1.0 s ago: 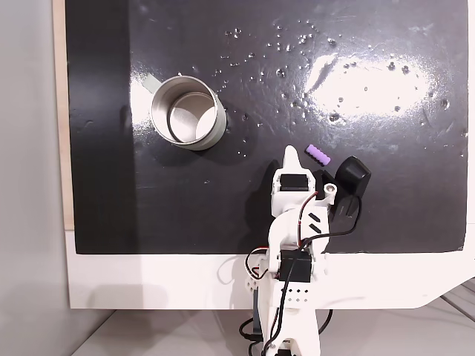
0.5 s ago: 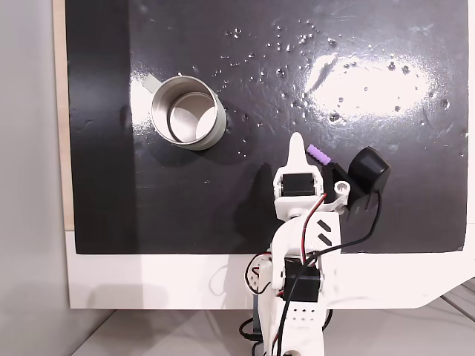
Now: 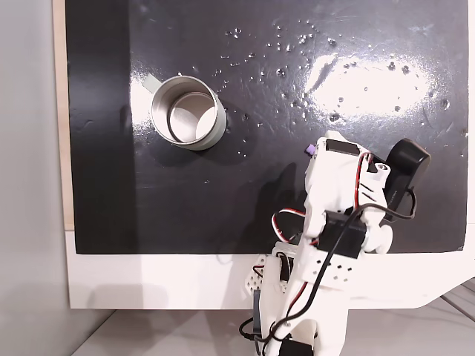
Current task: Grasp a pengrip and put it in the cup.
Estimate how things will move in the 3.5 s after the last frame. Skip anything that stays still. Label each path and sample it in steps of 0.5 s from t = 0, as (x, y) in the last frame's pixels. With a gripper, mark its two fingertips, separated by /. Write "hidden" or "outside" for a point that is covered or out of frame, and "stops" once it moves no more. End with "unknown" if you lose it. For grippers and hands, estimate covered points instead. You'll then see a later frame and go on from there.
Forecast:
gripper: (328, 142)/(328, 142) (322, 158)/(330, 141) (313, 167)/(321, 147) (312, 169)/(312, 168) (304, 134)/(304, 134) (237, 107)/(237, 107) (184, 101)/(184, 101) (175, 108)/(165, 87)

